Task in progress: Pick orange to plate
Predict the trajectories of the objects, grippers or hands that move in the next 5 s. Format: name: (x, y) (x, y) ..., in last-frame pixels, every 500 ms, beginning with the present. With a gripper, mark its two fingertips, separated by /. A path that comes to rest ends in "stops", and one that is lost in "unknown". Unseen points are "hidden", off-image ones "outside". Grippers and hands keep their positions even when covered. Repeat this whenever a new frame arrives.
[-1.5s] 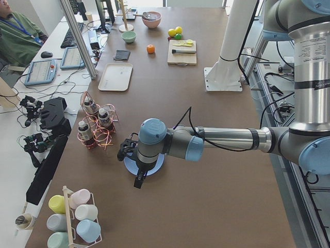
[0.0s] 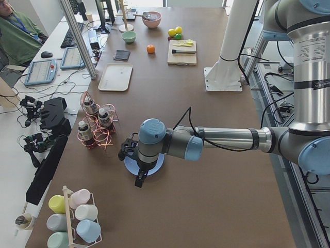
blue plate: (144, 161) (144, 161) (144, 161) (144, 161) (144, 161) (144, 161) (144, 161) (145, 160) (145, 158) (146, 156) (148, 154)
left gripper: (138, 187)/(139, 184) (138, 188)/(140, 184) (139, 188)/(140, 185) (138, 188)/(140, 184) (136, 187)/(138, 184) (127, 188)/(128, 185) (122, 188)/(123, 185) (128, 187)/(129, 184) (134, 187)/(135, 183) (138, 185)/(139, 182) (139, 183)/(141, 180)

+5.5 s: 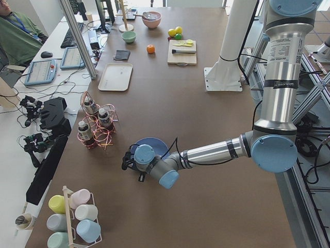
blue plate: (150, 152) (147, 132) (145, 113) (145, 96) (147, 82) (153, 78) (160, 76) (166, 74) stops
left gripper: (141, 181)/(142, 178) (141, 160)/(143, 157) (141, 138)/(143, 135) (145, 117)/(146, 115) (151, 96)/(153, 95) (158, 91)/(159, 89) (164, 88)/(166, 86) (168, 85)/(169, 83) (156, 87)/(158, 86) (144, 89)/(146, 88) (140, 88)/(143, 87)
right gripper: (152, 7)/(152, 6) (150, 13)/(150, 11) (148, 18)/(148, 16) (147, 24)/(147, 22) (147, 31)/(147, 29) (147, 34)/(147, 31) (147, 36)/(147, 34) (147, 39)/(147, 36) (148, 43)/(148, 40) (149, 46)/(149, 43) (150, 48)/(150, 45)

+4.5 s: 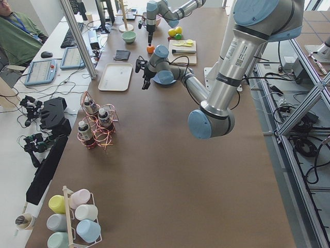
orange fruit: (151, 49) hidden hidden hidden hidden (155, 61) (161, 67) (164, 71) stops
left gripper: (143, 89)/(146, 88) (140, 88)/(143, 87) (137, 87)/(140, 86) (134, 89)/(137, 88) (130, 96)/(132, 95) (127, 103)/(128, 102) (125, 111)/(127, 110) (126, 114)/(127, 113) (126, 116)/(128, 114) (126, 115)/(128, 114) (125, 121)/(127, 119)
right gripper: (150, 47)/(150, 43) (150, 48)/(150, 45) (150, 50)/(150, 46) (151, 52)/(151, 49) (152, 58)/(153, 54) (154, 63)/(154, 58) (160, 69)/(161, 65) (163, 73)/(164, 68) (164, 75)/(165, 70) (163, 73)/(163, 68) (161, 63)/(161, 59)

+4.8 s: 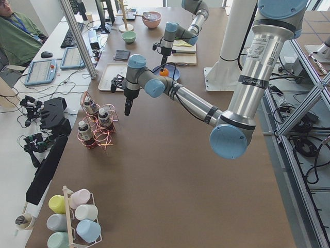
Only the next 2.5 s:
left gripper: (126, 115)/(127, 114) (125, 128)/(126, 127) (123, 142)/(125, 140) (122, 155)/(124, 153) (127, 167)/(129, 164) (130, 172)/(131, 169)
right gripper: (162, 71)/(162, 67) (159, 53)/(159, 49) (156, 34)/(156, 31) (153, 15)/(153, 13) outside outside

